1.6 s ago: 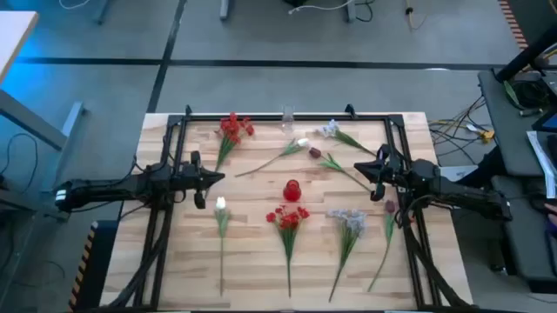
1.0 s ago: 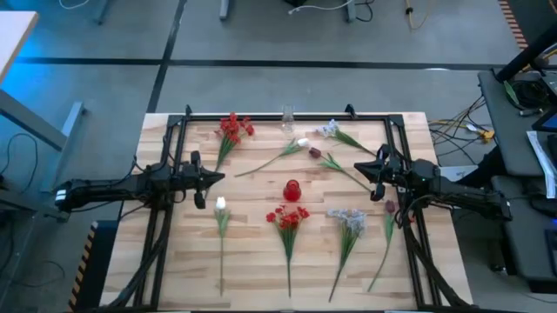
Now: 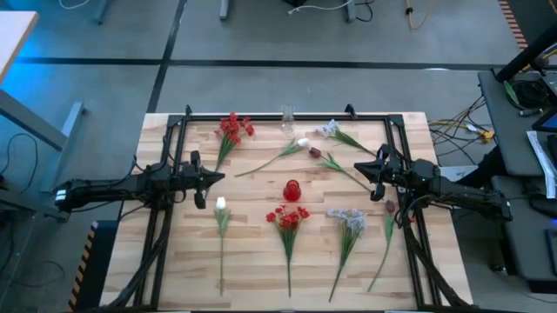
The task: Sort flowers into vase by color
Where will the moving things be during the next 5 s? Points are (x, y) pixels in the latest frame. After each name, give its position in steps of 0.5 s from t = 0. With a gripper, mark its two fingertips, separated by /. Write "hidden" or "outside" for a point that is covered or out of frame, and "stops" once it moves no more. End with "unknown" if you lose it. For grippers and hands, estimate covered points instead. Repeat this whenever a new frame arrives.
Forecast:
red flower bunch: (227, 146) (227, 146) (227, 146) (227, 146) (227, 146) (227, 146) (224, 143) (233, 126) (251, 100) (271, 74) (290, 47)
robot's left gripper: (225, 176)/(225, 176) (215, 156)/(215, 156) (222, 154)/(222, 154) (224, 157)/(224, 157) (219, 151)/(225, 154) (217, 154)/(225, 158) (217, 156)/(221, 158) (227, 141)/(228, 141) (247, 131)/(247, 131) (273, 95)/(273, 95) (291, 67)/(291, 67)

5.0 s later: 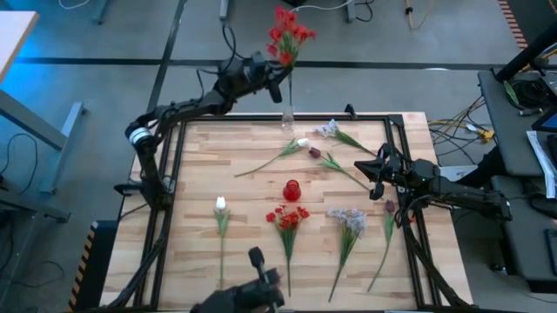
red flower bunch: (290, 47) (288, 62) (287, 76) (288, 87) (286, 88) (283, 86) stops
robot's left gripper: (291, 67)/(291, 67) (292, 75)/(292, 75) (290, 93)/(290, 93) (290, 99)/(291, 103) (286, 101)/(287, 108) (269, 111)/(271, 117) (256, 130)/(257, 133) (248, 152)/(249, 152) stops
robot's right gripper: (353, 165)/(353, 165) (353, 165)/(353, 165) (353, 165)/(353, 165) (353, 165)/(353, 165) (353, 165)/(353, 165) (353, 164)/(353, 164) (356, 160)/(356, 160) (385, 133)/(385, 133) (353, 147)/(353, 147) (352, 169)/(352, 169) (353, 167)/(353, 166)

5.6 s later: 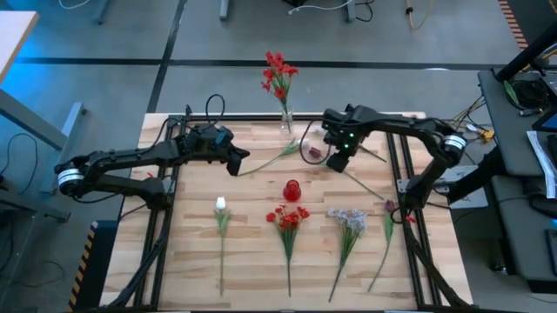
dark red tulip: (342, 171) (338, 165) (334, 158) (322, 130) (300, 78) (295, 71) (293, 81) (293, 93) (298, 98) stops
robot's right gripper: (337, 165)/(341, 159) (330, 167)/(333, 163) (331, 164)/(331, 164) (312, 120)/(312, 120) (301, 72)/(301, 71) (297, 66)/(298, 66) (295, 75)/(295, 75) (295, 87)/(295, 86) (298, 95)/(303, 90) (311, 100)/(314, 96) (318, 121)/(318, 121)

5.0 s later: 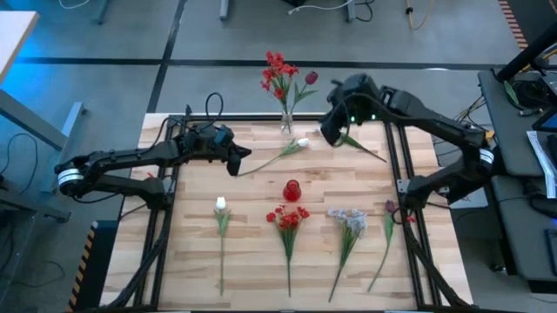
robot's right gripper: (318, 121)/(318, 121) (316, 168)/(316, 168) (313, 210)/(313, 210) (286, 237)/(292, 234) (277, 250)/(289, 248) (281, 250)/(291, 249) (282, 236)/(282, 236) (291, 179)/(291, 179) (290, 218)/(295, 216) (280, 252)/(292, 248) (282, 250)/(292, 247)

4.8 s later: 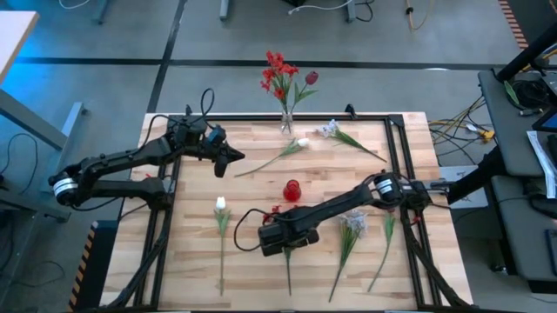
red flower bunch: (286, 239) (285, 239) (274, 230) (277, 154) (284, 88) (286, 89) (285, 93) (285, 96) (290, 98) (299, 104) (297, 100)
robot's left gripper: (244, 157)/(244, 157) (244, 157)/(244, 157) (242, 153)/(242, 153) (241, 146)/(241, 146) (241, 137)/(241, 137) stops
robot's right gripper: (281, 250)/(292, 247) (285, 249)/(289, 248) (279, 238)/(280, 238) (280, 165)/(280, 165) (280, 92)/(280, 92) (282, 89)/(282, 89) (283, 88)/(283, 88) (278, 94)/(278, 94) (282, 95)/(282, 95) (293, 101)/(293, 101) (295, 91)/(295, 90)

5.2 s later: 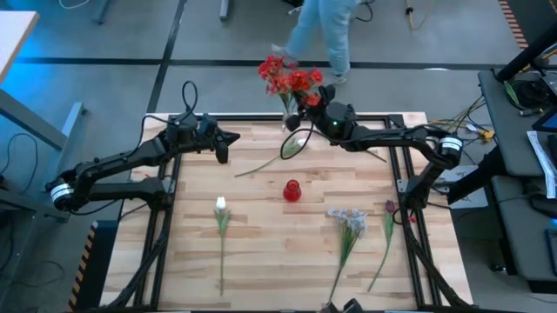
robot's right gripper: (293, 91)/(293, 91) (291, 98)/(293, 97) (292, 104)/(300, 99) (291, 101)/(301, 95) (295, 120)/(304, 112) (308, 177)/(310, 175) (342, 230)/(342, 230) (369, 236)/(373, 236) (383, 231)/(392, 232) (387, 233)/(395, 235) (376, 232)/(377, 233)

